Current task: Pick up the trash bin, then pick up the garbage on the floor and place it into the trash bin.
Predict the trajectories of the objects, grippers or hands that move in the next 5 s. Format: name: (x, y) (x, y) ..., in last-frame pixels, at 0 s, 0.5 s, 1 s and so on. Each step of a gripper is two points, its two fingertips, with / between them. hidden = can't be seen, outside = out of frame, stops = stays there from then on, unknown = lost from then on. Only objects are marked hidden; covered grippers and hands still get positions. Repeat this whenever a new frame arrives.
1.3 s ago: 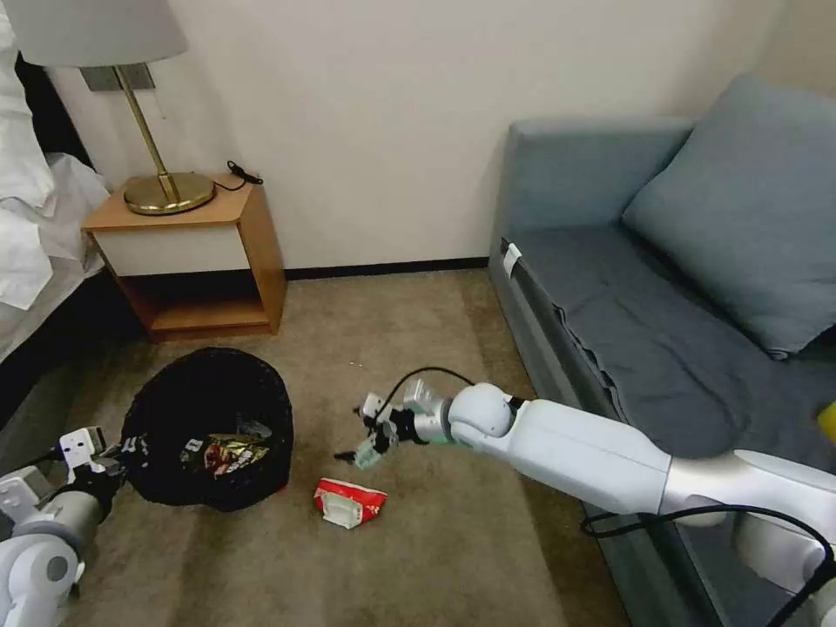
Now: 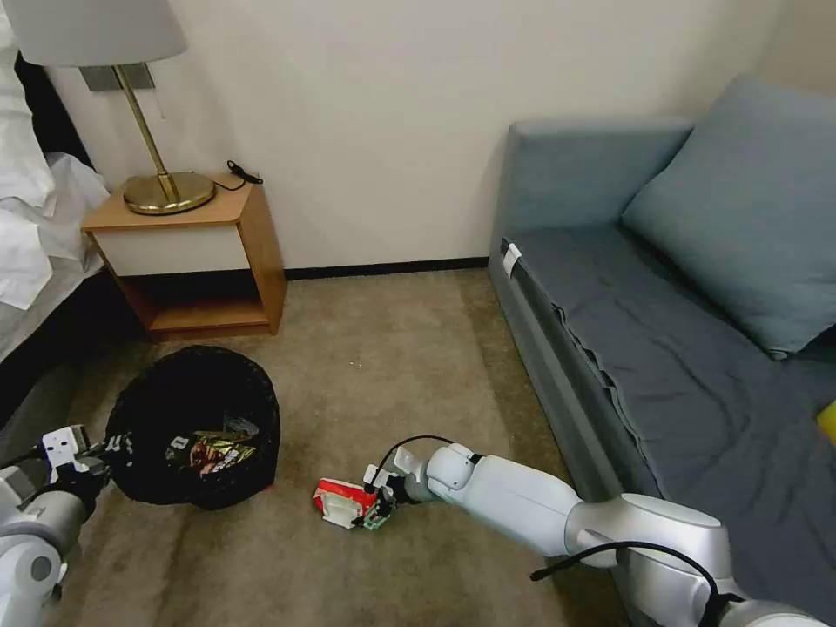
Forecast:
black-lined trash bin: (192, 427) (194, 429) (201, 430) (216, 430) (248, 433) (277, 435) (288, 435) (294, 438) (296, 443) (294, 452) (291, 456)
red and white package: (349, 502) (349, 502) (354, 481) (367, 430) (339, 366) (313, 328) (292, 391) (305, 422) (332, 431) (328, 438) (322, 440)
robot's left gripper: (133, 426)/(134, 426) (131, 429)/(132, 429) (139, 428)/(140, 428) (158, 426)/(160, 426) (195, 422)/(196, 422) (227, 426)/(228, 426) (237, 426)/(238, 426) (243, 429)/(244, 428) (242, 437)/(243, 436) (233, 455)/(234, 455) (234, 469)/(243, 463)
robot's right gripper: (371, 485)/(356, 522) (361, 505)/(355, 520) (362, 508)/(362, 508) (378, 440)/(378, 441) (419, 299)/(419, 299) (314, 355)/(314, 355) (301, 422)/(301, 422) (317, 427)/(313, 440) (344, 376)/(325, 418) (454, 294)/(413, 337) (556, 280)/(501, 311)

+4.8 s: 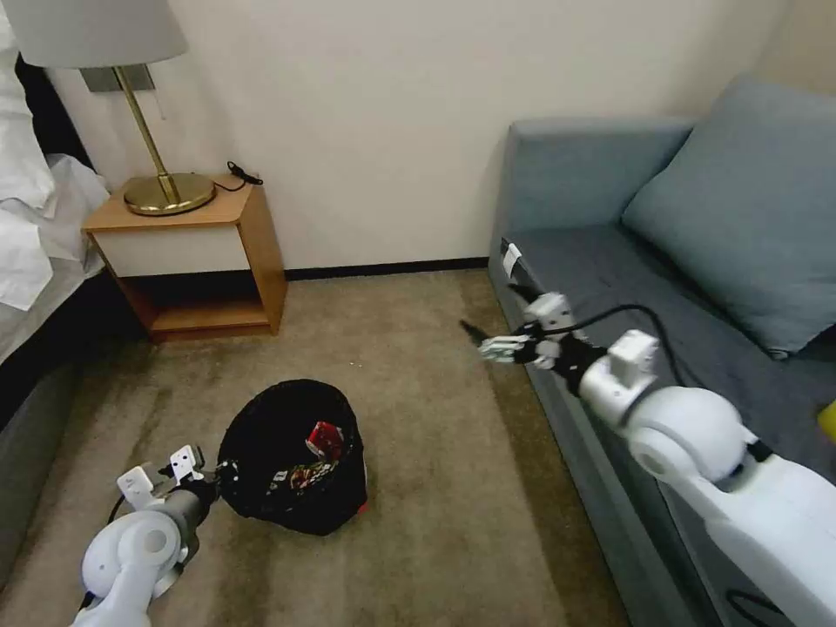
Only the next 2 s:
robot's left gripper: (240, 462)/(241, 461) (217, 475)/(240, 459) (171, 405)/(224, 393) (201, 378)/(267, 376) (217, 380)/(284, 378)
robot's right gripper: (521, 285)/(471, 321) (567, 301)/(510, 327) (620, 312)/(556, 331) (726, 358)/(642, 356) (732, 381)/(645, 375)

